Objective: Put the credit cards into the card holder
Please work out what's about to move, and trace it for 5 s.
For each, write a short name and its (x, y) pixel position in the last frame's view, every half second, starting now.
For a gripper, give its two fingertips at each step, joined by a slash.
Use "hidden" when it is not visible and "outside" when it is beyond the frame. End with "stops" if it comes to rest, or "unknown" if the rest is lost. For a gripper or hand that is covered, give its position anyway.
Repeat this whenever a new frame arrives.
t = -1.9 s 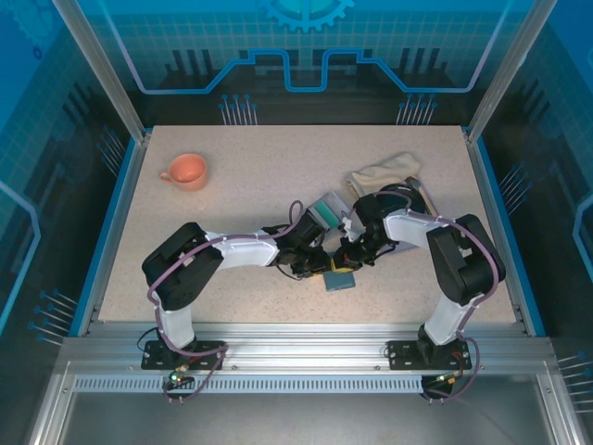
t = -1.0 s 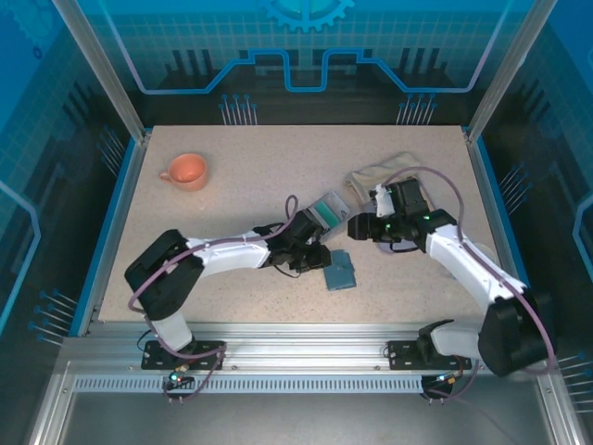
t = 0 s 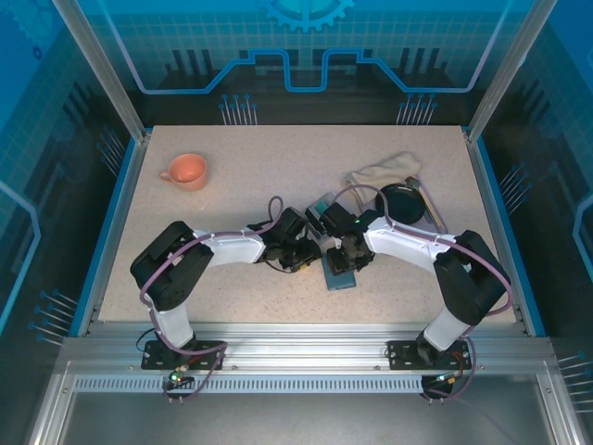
robot's left gripper: (308, 264)/(318, 258) (308, 264)/(318, 258) (308, 264)/(318, 258) (308, 264)/(318, 259) (317, 264)/(324, 261) (320, 265)/(325, 262) stops
robot's right gripper: (337, 269)/(350, 265) (339, 266)/(350, 263) (339, 267)/(347, 264) (345, 264)/(345, 264) (342, 263)/(342, 263) (338, 266)/(338, 266) (336, 267)/(336, 267) (337, 267)/(337, 267) (337, 268)/(337, 268) stops

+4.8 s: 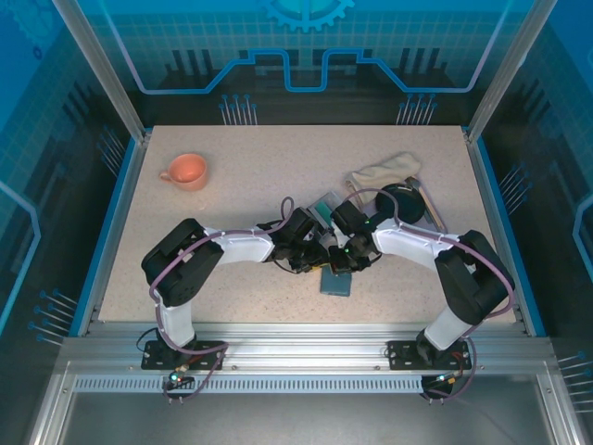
robot's left gripper: (322, 266)/(326, 264) (321, 266)/(325, 264) (319, 265)/(323, 262) (318, 264)/(323, 262) (317, 264)/(322, 262) (318, 264)/(323, 262) (321, 263)/(327, 261) (323, 267)/(329, 264) (322, 271)/(330, 268) (327, 274)/(332, 273) (327, 277)/(333, 275)
robot's right gripper: (336, 271)/(336, 271) (335, 272)/(335, 272) (331, 274)/(331, 274) (330, 274)/(330, 274) (331, 274)/(331, 274) (330, 269)/(333, 269) (332, 267)/(344, 268) (338, 259)/(345, 260) (349, 272)/(349, 273) (347, 272)/(347, 272) (352, 272)/(358, 273)

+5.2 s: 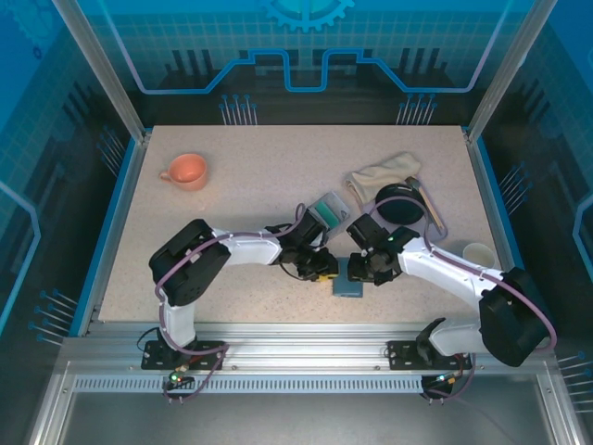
robot's left gripper: (331, 278)/(337, 276) (331, 281)/(336, 278) (319, 277)/(325, 273) (315, 275)/(321, 271) (314, 275)/(320, 271) (322, 268)/(330, 263) (328, 271)/(334, 268) (331, 273)/(336, 271) (331, 273)/(336, 271) (329, 272)/(335, 269) (242, 222)/(273, 212)
robot's right gripper: (354, 276)/(366, 277) (347, 274)/(362, 274) (342, 273)/(354, 270) (348, 273)/(356, 271) (354, 272)/(355, 272) (355, 271)/(355, 271) (350, 272)/(350, 272) (348, 274)/(348, 274) (347, 275)/(347, 275) (343, 270)/(353, 272) (390, 229)/(419, 227)

